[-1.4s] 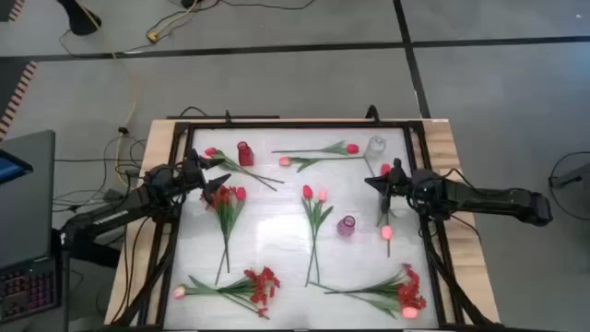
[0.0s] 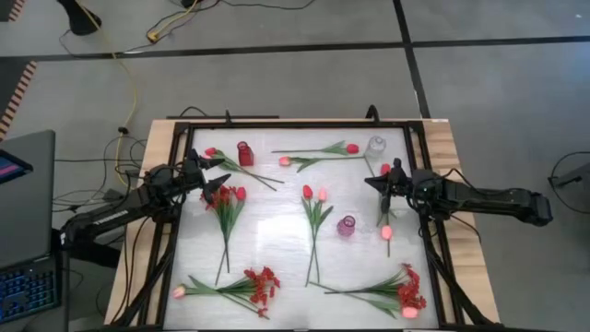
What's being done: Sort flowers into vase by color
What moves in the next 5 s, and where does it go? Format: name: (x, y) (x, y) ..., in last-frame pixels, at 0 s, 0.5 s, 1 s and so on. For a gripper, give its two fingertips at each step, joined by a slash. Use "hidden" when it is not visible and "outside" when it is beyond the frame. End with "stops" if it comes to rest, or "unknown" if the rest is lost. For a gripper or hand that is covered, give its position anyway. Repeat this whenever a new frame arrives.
robot's left gripper: (226, 162)/(232, 175) (226, 162)/(232, 175) (226, 161)/(232, 175) (228, 167)/(230, 172) (229, 169)/(231, 176) (229, 182)/(226, 194) (245, 193)/(240, 207) (262, 203)/(259, 219) (233, 207)/(243, 217) (215, 217)/(229, 224) (219, 223)/(232, 227)
robot's right gripper: (365, 181)/(365, 180) (365, 181)/(365, 180) (365, 181)/(365, 180) (365, 180)/(365, 179) (364, 180)/(365, 179) (364, 174)/(364, 172) (354, 188)/(354, 185) (345, 206)/(345, 203) (343, 206)/(343, 203) stops

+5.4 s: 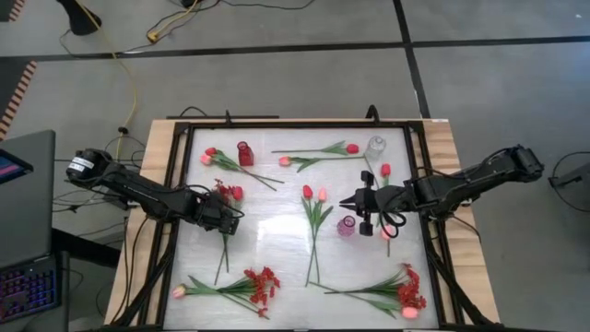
red flower bunch: (224, 217) (230, 211) (238, 200) (247, 164) (235, 121) (224, 108) (222, 104) (227, 107) (233, 111) (240, 117) (244, 120)
robot's left gripper: (218, 223)/(228, 226) (229, 221)/(230, 221) (236, 210)/(237, 211) (257, 177)/(257, 177) (242, 125)/(243, 125) (234, 115)/(234, 115) (233, 113)/(233, 114) (233, 115)/(234, 116) (242, 119)/(242, 119) (246, 124)/(247, 125) (244, 129)/(249, 132)
robot's right gripper: (340, 205)/(340, 202) (339, 205)/(340, 202) (339, 205)/(339, 202) (337, 205)/(338, 202) (337, 196)/(337, 193) stops

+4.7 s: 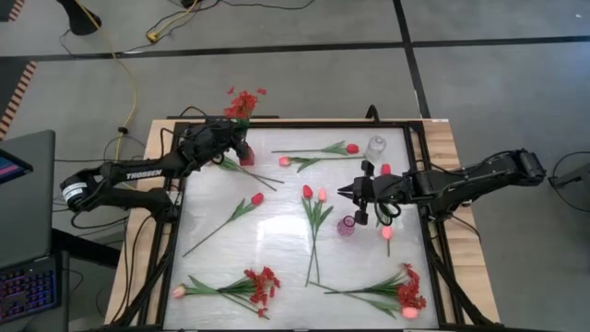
red flower bunch: (242, 290) (242, 290) (242, 290) (242, 290) (242, 290) (242, 290) (242, 290) (242, 289) (245, 285) (257, 270) (253, 235)
pink tulip: (215, 294) (215, 294) (215, 294) (215, 294) (215, 294) (215, 294) (215, 294) (215, 294) (219, 290) (235, 280) (242, 271)
robot's left gripper: (246, 127)/(248, 128) (243, 128)/(249, 134) (238, 150)/(243, 159) (239, 185)/(240, 196) (229, 244)/(227, 257) (231, 271)/(228, 284) (231, 279)/(228, 293) (236, 282)/(232, 296) (237, 287)/(236, 288) (253, 267)/(253, 267) (250, 242)/(250, 242)
robot's right gripper: (338, 193)/(339, 190) (338, 193)/(339, 190) (338, 193)/(338, 190) (337, 193)/(338, 190) (337, 199)/(337, 196) (337, 200)/(338, 197) (337, 200)/(338, 197) (338, 205)/(339, 202) stops

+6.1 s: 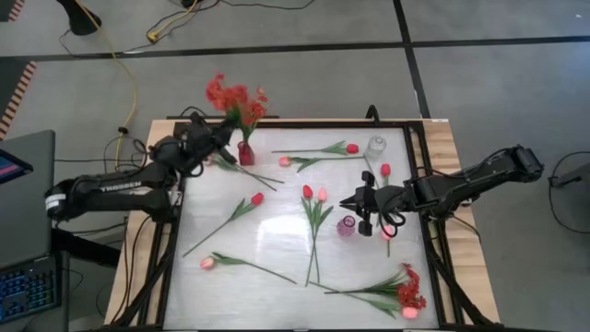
red flower bunch: (228, 109) (212, 103) (210, 99) (214, 96) (217, 96) (218, 98) (225, 101) (225, 109) (224, 118) (225, 122) (228, 126)
robot's left gripper: (237, 118)/(237, 118) (217, 114)/(217, 114) (216, 108)/(216, 108) (219, 105)/(219, 105) (222, 106)/(222, 106) (222, 107)/(222, 107) (229, 107)/(229, 107) (231, 111)/(231, 111) (226, 124)/(226, 124) (229, 128)/(229, 128) (232, 132)/(234, 134)

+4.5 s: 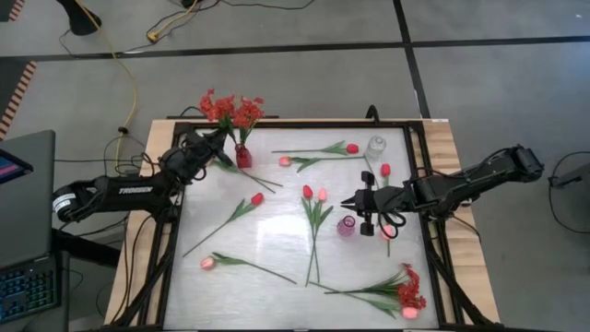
robot's left gripper: (229, 128)/(229, 128) (232, 132)/(234, 134) (235, 139)/(242, 147) (234, 148)/(242, 157) (239, 164)/(245, 173) (245, 187)/(249, 200) (255, 198)/(257, 213) (269, 196)/(269, 213) stops
robot's right gripper: (341, 206)/(341, 203) (341, 206)/(342, 203) (341, 206)/(342, 203) (341, 206)/(342, 203) (341, 206)/(341, 203) (336, 205)/(336, 202) (336, 223)/(336, 219) (339, 267)/(339, 264) (369, 287)/(369, 278) (371, 299)/(370, 286) (372, 298)/(371, 287)

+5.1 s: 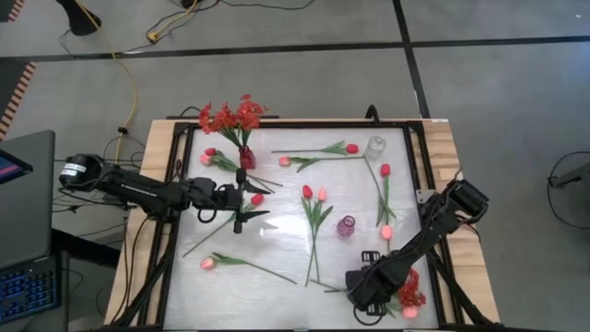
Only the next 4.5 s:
red flower bunch: (386, 289) (389, 265) (382, 236) (363, 213) (340, 192) (326, 188) (319, 186) (315, 186) stops
pink tulip: (371, 301) (377, 290) stops
robot's left gripper: (271, 195)/(270, 211) (271, 195)/(270, 211) (271, 194)/(270, 211) (271, 201)/(268, 217) (283, 206)/(281, 216) (303, 208)/(303, 218) (303, 213)/(301, 222) (302, 216)/(301, 221) stops
robot's right gripper: (372, 294)/(372, 285) (378, 258)/(378, 256) (369, 235)/(369, 234) (356, 216)/(355, 214) (327, 200)/(327, 199) (309, 202)/(309, 202) (307, 198)/(306, 197) (303, 201)/(302, 200) (302, 206)/(301, 206) (302, 211)/(296, 210)

